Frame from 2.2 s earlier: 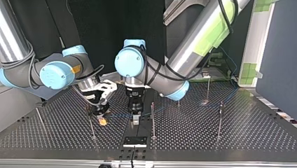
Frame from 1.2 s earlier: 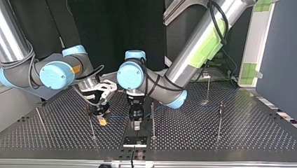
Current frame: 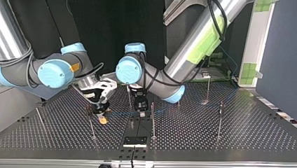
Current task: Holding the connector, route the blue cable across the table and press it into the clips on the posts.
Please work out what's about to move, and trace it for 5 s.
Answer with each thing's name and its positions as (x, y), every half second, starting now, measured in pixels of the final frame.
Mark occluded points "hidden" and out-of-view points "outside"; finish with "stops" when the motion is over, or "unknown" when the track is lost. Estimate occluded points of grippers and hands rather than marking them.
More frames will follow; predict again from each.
blue cable with connector: (188, 91) (188, 90) (187, 89) (187, 89) (185, 88) (182, 88) (180, 88) (180, 89) (179, 89) (177, 90) (176, 90)
robot's left gripper: (143, 116) (142, 114) (138, 101) (137, 88) (138, 73) (141, 70) (137, 78) (138, 83) (144, 93) (144, 99) (142, 95)
robot's right gripper: (106, 116) (105, 106) (104, 102) (109, 89) (110, 83) (114, 76) (111, 76) (109, 80) (108, 82) (102, 92) (100, 93)

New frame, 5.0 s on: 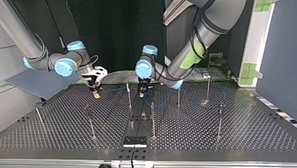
robot's left gripper: (142, 95) (141, 92) (137, 85) (128, 76) (116, 73) (119, 73) (116, 77) (113, 84) (113, 87) (117, 89) (116, 90)
robot's right gripper: (100, 93) (100, 92) (101, 91) (98, 91) (97, 91) (94, 91) stops

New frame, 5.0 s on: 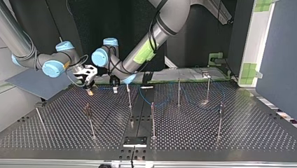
blue cable with connector: (172, 90) (170, 91) (169, 91) (167, 92) (161, 94) (160, 95) (158, 96) (157, 97) stops
robot's left gripper: (116, 90) (116, 91) (113, 90) (110, 91) (104, 98) (102, 109) (103, 109) (104, 110) (101, 108) (101, 116) (105, 115)
robot's right gripper: (93, 90) (93, 90) (88, 96) (79, 101) (67, 103) (68, 103) (65, 107) (64, 109) (65, 109) (64, 111) (60, 115)

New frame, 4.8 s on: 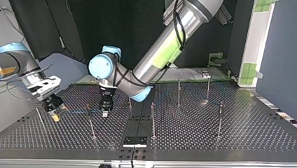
robot's left gripper: (105, 116) (103, 112) (103, 108) (94, 95) (102, 100) (112, 93) (110, 82) (104, 58) (107, 43) (125, 50) (135, 42)

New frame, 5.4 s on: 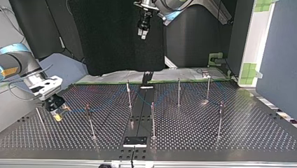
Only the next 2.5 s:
robot's left gripper: (142, 37) (149, 29) (152, 26) stops

